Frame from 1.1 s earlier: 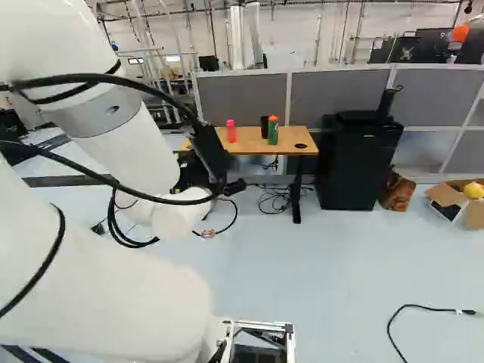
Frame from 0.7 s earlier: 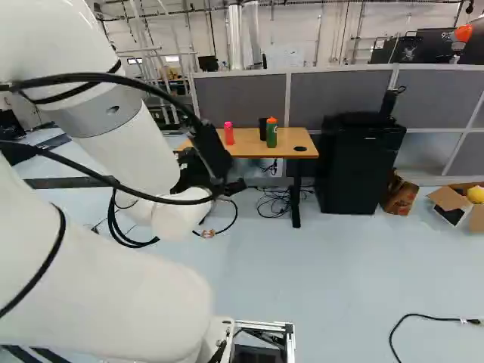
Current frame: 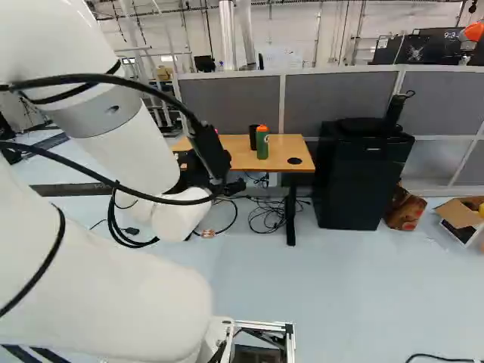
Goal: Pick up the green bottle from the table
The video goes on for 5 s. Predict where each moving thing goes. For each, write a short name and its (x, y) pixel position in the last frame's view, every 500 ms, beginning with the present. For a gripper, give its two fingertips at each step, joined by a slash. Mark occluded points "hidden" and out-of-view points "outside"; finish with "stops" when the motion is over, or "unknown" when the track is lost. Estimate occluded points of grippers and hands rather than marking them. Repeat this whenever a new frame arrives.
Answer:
green bottle with orange cap: (262, 142) (250, 152) (236, 164) (234, 168) (234, 169) (234, 169) (234, 169) (233, 168) (231, 168) (229, 165) (227, 163)
black two-finger gripper: (195, 184)/(244, 182) (195, 184)/(244, 182) (195, 184)/(244, 182) (201, 178)/(245, 177) (205, 176)/(246, 174) (208, 179)/(247, 178) (210, 179)/(248, 178) (214, 177)/(248, 175) (219, 176)/(243, 174) (220, 175)/(239, 173) (217, 173)/(237, 172)

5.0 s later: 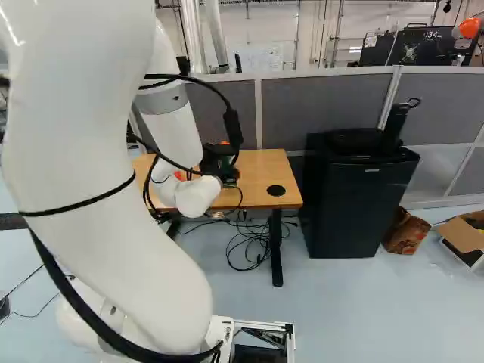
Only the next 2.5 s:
green bottle with orange cap: (227, 163) (221, 163) (219, 164) (220, 167) (221, 172) (221, 174)
black two-finger gripper: (217, 173)/(237, 172) (211, 174)/(232, 172) (210, 175)/(231, 173) (209, 177)/(232, 176) (209, 181)/(233, 179) (209, 183)/(233, 181)

